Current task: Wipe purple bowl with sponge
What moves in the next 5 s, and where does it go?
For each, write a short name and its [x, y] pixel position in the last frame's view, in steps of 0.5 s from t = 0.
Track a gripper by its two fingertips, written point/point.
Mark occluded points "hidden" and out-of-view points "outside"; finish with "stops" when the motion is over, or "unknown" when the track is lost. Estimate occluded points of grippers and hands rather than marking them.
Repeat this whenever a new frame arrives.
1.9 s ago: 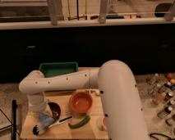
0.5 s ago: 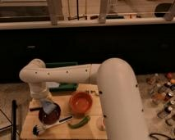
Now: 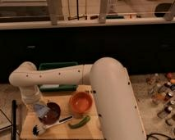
blue sponge: [42, 110] [42, 118] [53, 119] [53, 112] [48, 108] [43, 113] [48, 119] [54, 115] [55, 112] [50, 111] [46, 110]
robot's right gripper: [36, 112]/[35, 113] [37, 121]/[35, 122] [49, 121]/[47, 122] [53, 112]/[51, 112] [44, 108]/[42, 109] [36, 116]/[35, 117] [43, 122]/[42, 122] [52, 119]/[50, 120] [51, 111]/[50, 112] [42, 110]/[41, 111] [41, 113]/[40, 113]

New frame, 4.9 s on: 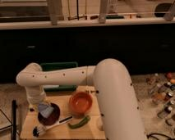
blue sponge: [46, 110] [49, 111] stops
robot's right gripper: [41, 112]/[39, 113] [45, 113]/[44, 114] stops

